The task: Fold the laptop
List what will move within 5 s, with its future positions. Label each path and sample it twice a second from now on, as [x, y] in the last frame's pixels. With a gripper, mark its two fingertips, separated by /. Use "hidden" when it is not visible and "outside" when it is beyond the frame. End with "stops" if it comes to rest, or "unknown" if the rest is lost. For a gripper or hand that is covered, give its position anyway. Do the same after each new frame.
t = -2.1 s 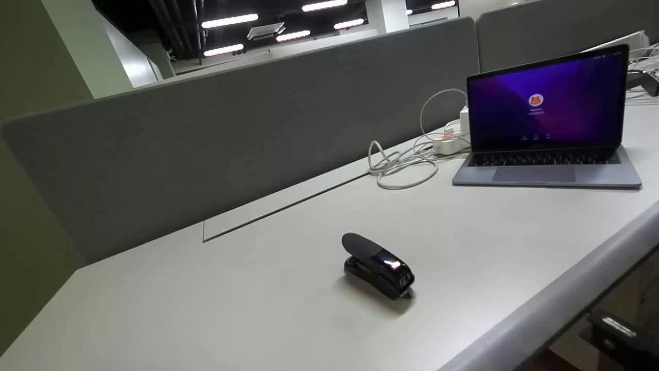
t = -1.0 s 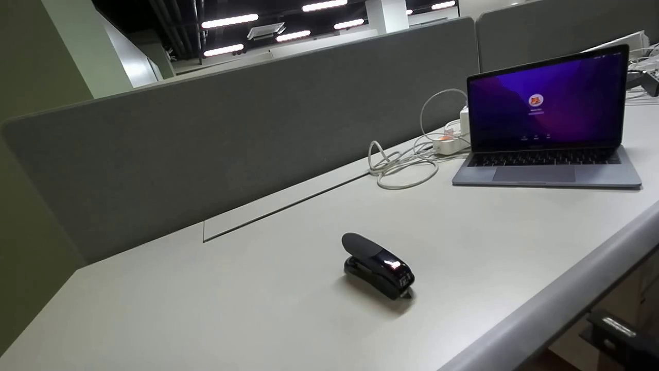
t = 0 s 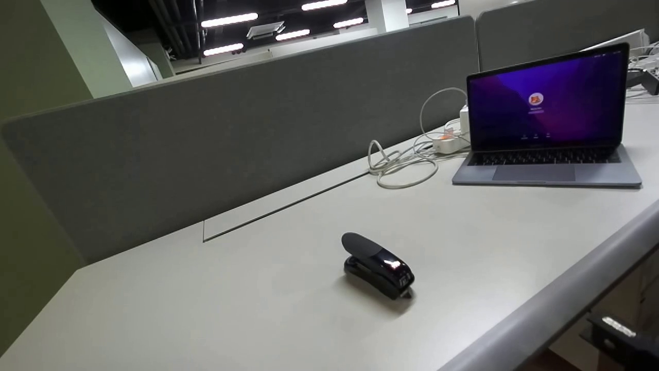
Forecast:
black robot gripper: outside outside outside outside outside outside outside [557, 15]/[616, 11] [549, 25]/[606, 21] [544, 33]/[598, 27] [527, 48]/[576, 40]

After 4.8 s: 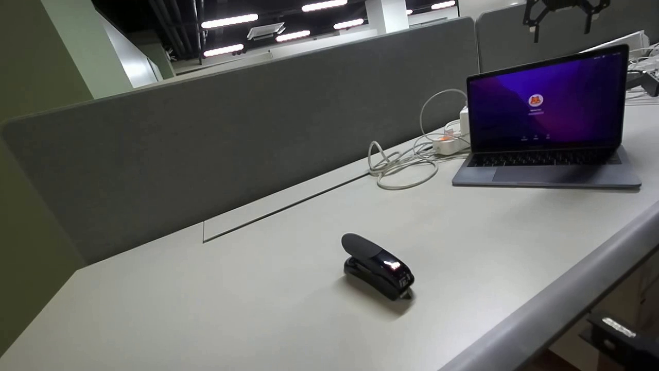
gray laptop: [548, 124] [548, 124] [548, 124] [548, 124] [548, 125] [549, 128] [548, 140] [548, 157] [547, 167] stops
black robot gripper: [536, 41]/[587, 33] [513, 59]/[559, 51] [498, 67]/[543, 61] [483, 76]/[527, 70] [465, 82]/[508, 81] [449, 89]/[491, 92] [445, 104]/[486, 108] [445, 128]/[487, 133] [445, 149]/[489, 156] [445, 169]/[489, 178] [439, 162]/[482, 172]

